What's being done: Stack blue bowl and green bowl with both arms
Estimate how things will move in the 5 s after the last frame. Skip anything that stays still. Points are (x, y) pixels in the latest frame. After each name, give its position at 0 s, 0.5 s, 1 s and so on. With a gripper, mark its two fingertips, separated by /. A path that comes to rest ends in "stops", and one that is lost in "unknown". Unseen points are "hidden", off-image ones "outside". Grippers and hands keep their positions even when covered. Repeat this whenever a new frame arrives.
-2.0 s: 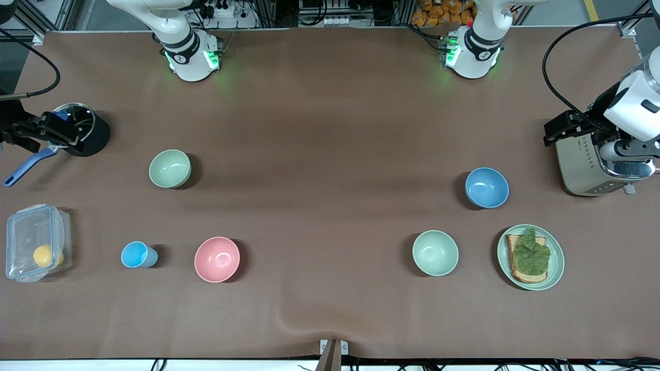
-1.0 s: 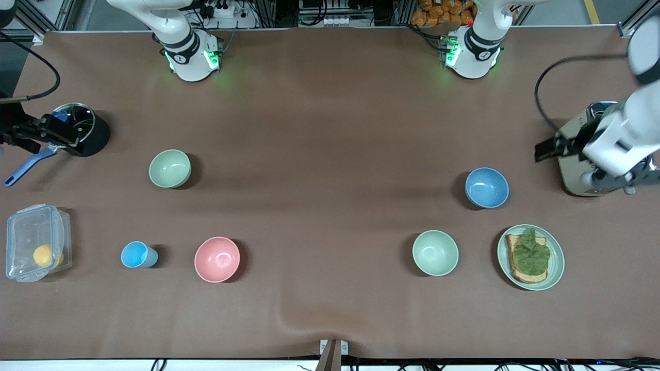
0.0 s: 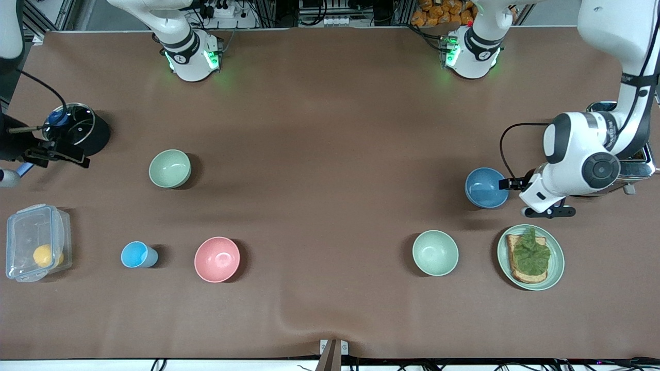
green bowl: (170, 169) (170, 169) (170, 169) (170, 169) (170, 169) (170, 169) (172, 169) (182, 170) (211, 168) (264, 164) (306, 161)
robot's left gripper: (503, 187)/(532, 186) (496, 190)/(519, 189) (498, 191)/(518, 189) (499, 190)/(515, 189) (503, 190)/(509, 190) (505, 191)/(507, 191) (509, 194)/(510, 194) (523, 192)/(525, 191) (509, 188)/(511, 189) (513, 181)/(515, 181) (511, 180)/(513, 180)
robot's right gripper: (49, 164)/(87, 165) (70, 178)/(104, 178) (92, 181)/(123, 181) (119, 183)/(147, 181) (127, 181)/(153, 176) (138, 179)/(161, 174) (151, 178)/(160, 176) (164, 172)/(166, 172) (191, 169)/(193, 169) (254, 159)/(255, 159) (294, 157)/(295, 157)

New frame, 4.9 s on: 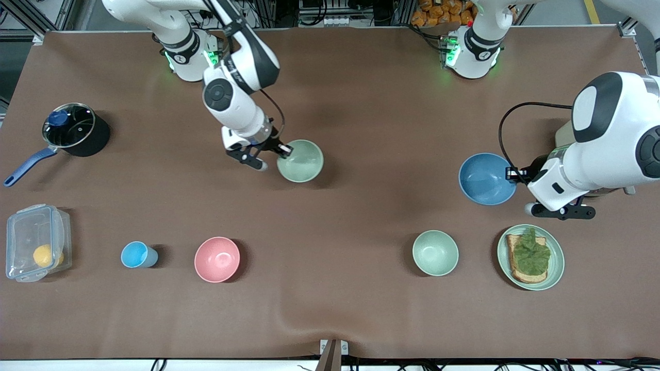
green bowl: (300, 161) (331, 164) (344, 167) (349, 168) stops
blue bowl: (487, 178) (486, 181) (485, 182) (485, 182) (474, 181) (441, 174) (406, 169) (380, 166) (355, 164) (349, 164) (349, 164)
robot's left gripper: (511, 179)/(513, 180) (511, 181)/(513, 181) (508, 182)/(510, 182) (508, 182)/(510, 182) (497, 181)/(499, 181) (463, 172)/(465, 172) (425, 165)/(427, 165) (402, 162)/(404, 161) (375, 156)/(377, 155) (366, 156)/(368, 156) (365, 157)/(367, 156)
robot's right gripper: (285, 156)/(287, 156) (319, 159)/(320, 160) (330, 161)/(331, 162) (333, 162)/(337, 165) (322, 157)/(339, 169) (311, 158)/(327, 175) (302, 165)/(312, 187) (308, 165)/(314, 189) (313, 165)/(318, 188) stops

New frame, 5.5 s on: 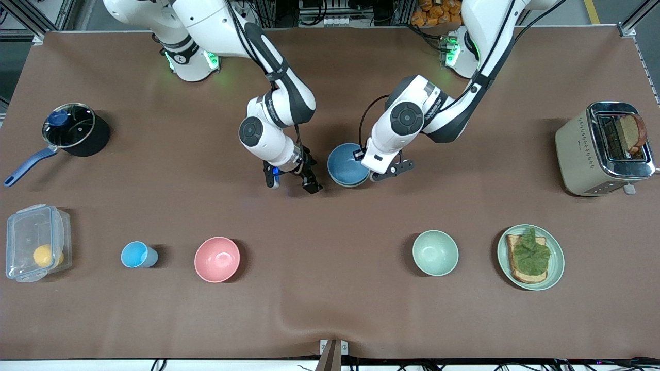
robot's left gripper: (366, 157)/(368, 156) (366, 157)/(368, 156) (365, 158)/(367, 157) (359, 161)/(372, 156) (372, 166)/(399, 155) (468, 156)/(499, 142) (502, 147)/(539, 135) (534, 149)/(575, 143) (554, 147)/(596, 141) (552, 144)/(594, 139) (553, 139)/(595, 134)
robot's right gripper: (315, 165)/(320, 188) (315, 164)/(321, 188) (316, 164)/(321, 187) (315, 164)/(321, 188) (307, 162)/(314, 186) (263, 155)/(276, 178) (217, 153)/(234, 176) (150, 156)/(172, 177) (85, 165)/(111, 180) (48, 162)/(81, 168) (49, 149)/(87, 151)

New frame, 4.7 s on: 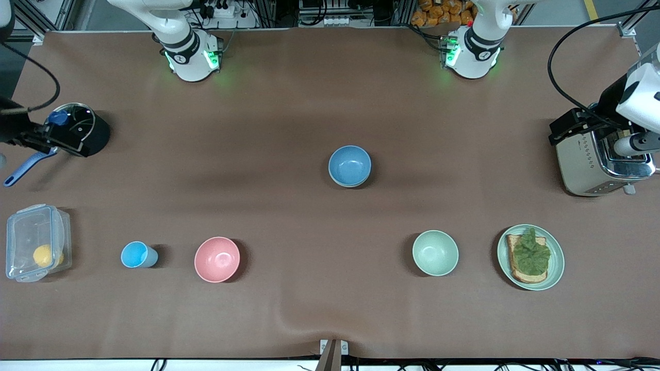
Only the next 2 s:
robot's left gripper: (552, 142)/(595, 137) (550, 138)/(592, 133) (550, 135)/(593, 131) (552, 130)/(595, 125) (557, 126)/(600, 121)

